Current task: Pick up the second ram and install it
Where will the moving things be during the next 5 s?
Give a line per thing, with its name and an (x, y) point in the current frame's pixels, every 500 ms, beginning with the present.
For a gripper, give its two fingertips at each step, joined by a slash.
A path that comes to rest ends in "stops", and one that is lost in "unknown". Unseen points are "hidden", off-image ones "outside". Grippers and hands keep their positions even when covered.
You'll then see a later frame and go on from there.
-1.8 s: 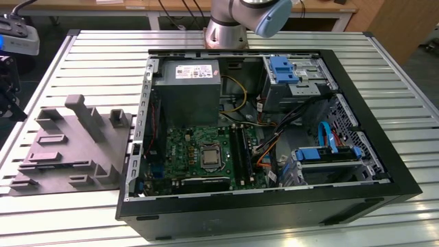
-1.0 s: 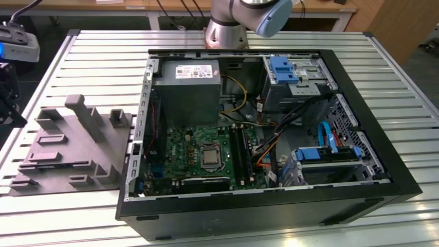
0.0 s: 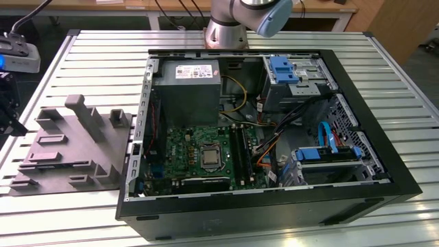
gripper: (23, 136)/(23, 136) (25, 139)/(25, 139) (27, 143)/(27, 143) (30, 146)/(30, 146) (33, 148)/(33, 148) (35, 150)/(35, 150) (38, 152)/(38, 153) (39, 156)/(39, 156) (41, 158)/(41, 158) stops

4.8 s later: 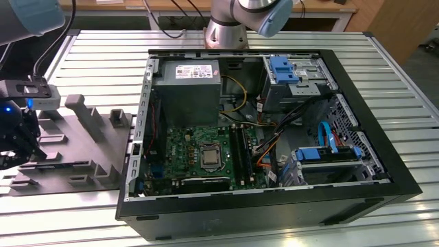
gripper: (43, 160)/(43, 160) (43, 161)/(43, 161) (43, 161)/(43, 161) (45, 158)/(42, 164) (46, 155)/(41, 167) (48, 156)/(43, 168) (50, 158)/(45, 170) (51, 160)/(47, 171) stops

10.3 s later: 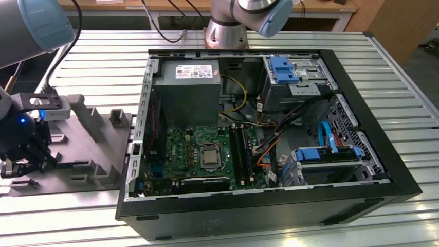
RAM stick: (56, 165) (54, 165) (53, 164) (51, 163) (48, 160) (45, 158) (41, 154) (36, 150) (30, 146) (25, 141) (19, 136)
gripper: (54, 166)/(53, 166) (54, 166)/(53, 166) (53, 165)/(52, 165) (50, 163)/(50, 163) (47, 160)/(46, 161) (43, 157)/(43, 157) (39, 153)/(39, 154) (35, 150)/(34, 150) (29, 145)/(29, 145) (23, 139)/(22, 140) (16, 133)/(15, 134)

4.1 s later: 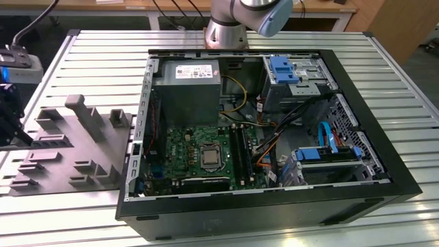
RAM stick: (29, 145) (24, 140) (18, 135) (13, 131) (8, 126) (6, 124) (4, 123) (2, 119) (0, 113) (0, 106) (0, 100)
gripper: (28, 144)/(27, 144) (21, 138)/(21, 139) (14, 132)/(14, 133) (7, 126)/(7, 127) (5, 124)/(4, 125) (5, 124)/(4, 125) (2, 122)/(2, 123) outside outside outside outside

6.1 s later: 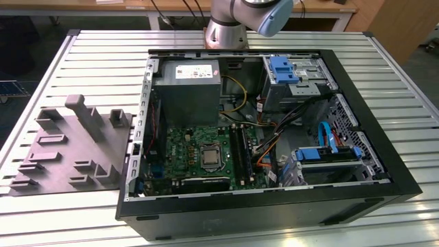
RAM stick: (0, 89) (0, 89) (0, 89) (0, 89) (0, 89) (1, 89) (7, 89) (16, 89) (26, 89) (38, 88) (45, 88)
gripper: outside outside outside outside outside outside (4, 87)/(4, 88) (15, 87)/(15, 88) (26, 87)/(26, 87) (38, 86)/(38, 87) (48, 86)/(48, 87)

